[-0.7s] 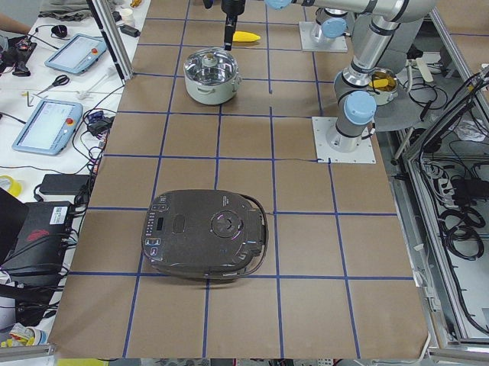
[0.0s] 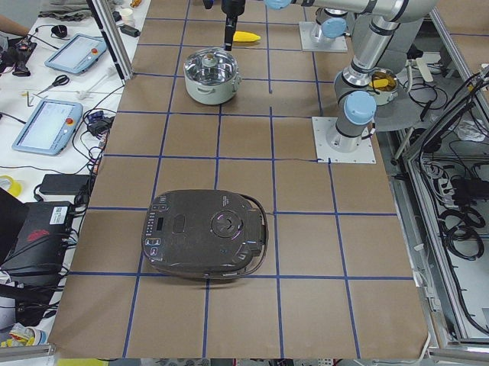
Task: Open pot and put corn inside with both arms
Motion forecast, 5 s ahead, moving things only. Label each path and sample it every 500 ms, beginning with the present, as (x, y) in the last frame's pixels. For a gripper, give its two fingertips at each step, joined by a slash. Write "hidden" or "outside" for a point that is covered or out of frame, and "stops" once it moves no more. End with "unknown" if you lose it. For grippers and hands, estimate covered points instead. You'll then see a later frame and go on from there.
glass pot lid: (210, 65) (210, 65) (210, 65) (210, 65) (210, 65) (210, 65) (210, 65) (210, 64) (211, 63) (211, 61) (213, 85)
yellow corn cob: (243, 37) (243, 37) (243, 37) (243, 37) (243, 37) (243, 37) (243, 37) (243, 36) (241, 34) (240, 33) (230, 37)
left gripper: (228, 50)/(228, 47) (228, 51)/(228, 47) (228, 51)/(228, 47) (228, 51)/(228, 47) (223, 50)/(223, 46) (214, 56)/(214, 51) (207, 62)/(208, 56) (207, 63)/(207, 57) (208, 60)/(208, 55) (209, 57)/(209, 53) (211, 82)/(211, 78)
right gripper: outside outside outside outside outside outside outside outside outside (238, 35)/(238, 30) (230, 40)/(229, 35)

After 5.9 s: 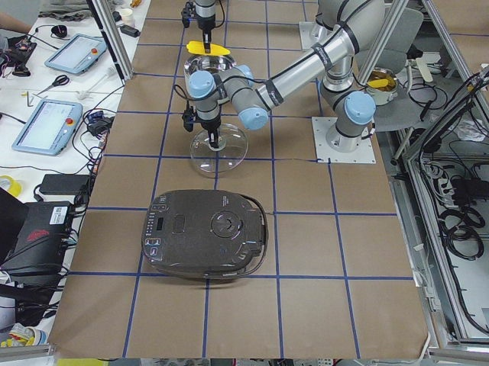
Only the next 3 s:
glass pot lid: (219, 148) (220, 156) (220, 160) stops
yellow corn cob: (208, 49) (210, 69) (211, 78) stops
left gripper: (215, 146)/(215, 141) (216, 154)/(216, 149) (217, 159)/(217, 153) (215, 144)/(215, 137) (210, 109)/(210, 103) (215, 83)/(215, 77) (222, 59)/(222, 54)
right gripper: (208, 53)/(207, 47) (210, 64)/(210, 59) (207, 57)/(207, 52) (203, 47)/(203, 43) outside outside outside

